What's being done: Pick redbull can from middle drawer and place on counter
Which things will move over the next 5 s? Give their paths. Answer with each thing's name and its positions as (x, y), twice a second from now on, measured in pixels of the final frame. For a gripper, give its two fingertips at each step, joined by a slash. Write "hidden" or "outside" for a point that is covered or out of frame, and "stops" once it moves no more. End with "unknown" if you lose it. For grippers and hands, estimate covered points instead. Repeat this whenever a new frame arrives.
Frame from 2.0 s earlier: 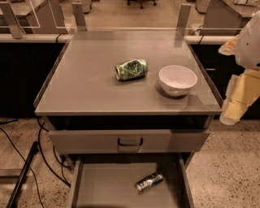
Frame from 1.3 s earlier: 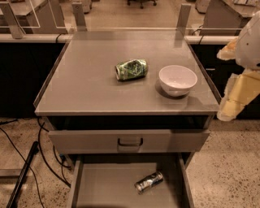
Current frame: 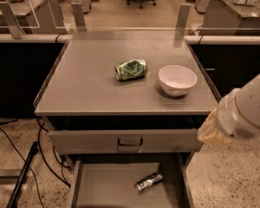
robot gripper: (199, 133)/(199, 139) (190, 153)/(189, 158) (180, 172)/(180, 178) (181, 175)/(181, 181) (182, 178)/(181, 184) (179, 178)/(179, 184) (177, 178)/(177, 183) (169, 177)/(169, 182) (165, 178)/(165, 183) (162, 179)/(162, 184) (157, 180)/(157, 186)

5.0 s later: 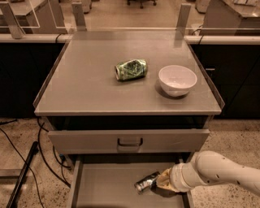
silver Red Bull can: (149, 182) (149, 182) (149, 182) (149, 182) (149, 182) (149, 182) (148, 182) (148, 179) (148, 175) stops
gray middle drawer: (130, 186) (130, 186) (130, 186) (130, 186) (130, 186) (130, 186) (130, 186) (130, 183) (130, 180) stops
robot gripper: (157, 180)/(157, 186) (152, 181)/(152, 186) (150, 178)/(150, 189) (150, 172)/(152, 196) (154, 162)/(158, 206) (154, 165)/(158, 206) (152, 171)/(156, 206) (153, 166)/(154, 204) (151, 161)/(152, 197) (151, 161)/(151, 195) (151, 162)/(149, 193)

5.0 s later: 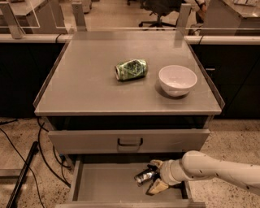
silver Red Bull can: (148, 175) (148, 175) (148, 176) (147, 178) (147, 179) (148, 178) (152, 179) (157, 176) (156, 176) (156, 168) (156, 160)
robot gripper: (151, 162)/(149, 193) (151, 162)/(148, 191) (151, 163)/(148, 191) (150, 165)/(147, 190) (149, 168)/(147, 187) (151, 170)/(148, 185) (155, 170)/(153, 186) (160, 167)/(158, 184) (160, 167)/(157, 184) (160, 159)/(157, 178) (161, 152)/(157, 171)

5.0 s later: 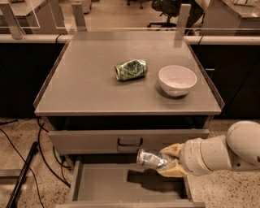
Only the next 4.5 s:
silver Red Bull can: (156, 160) (155, 140) (154, 130) (150, 116) (141, 101) (129, 92) (116, 89) (113, 92) stops
robot gripper: (161, 152)/(157, 171) (159, 131)/(156, 152) (159, 120)/(155, 142) (156, 106)/(152, 127) (146, 91)/(143, 113) (135, 83)/(133, 103) (123, 81)/(120, 100) (118, 83)/(116, 101) stops

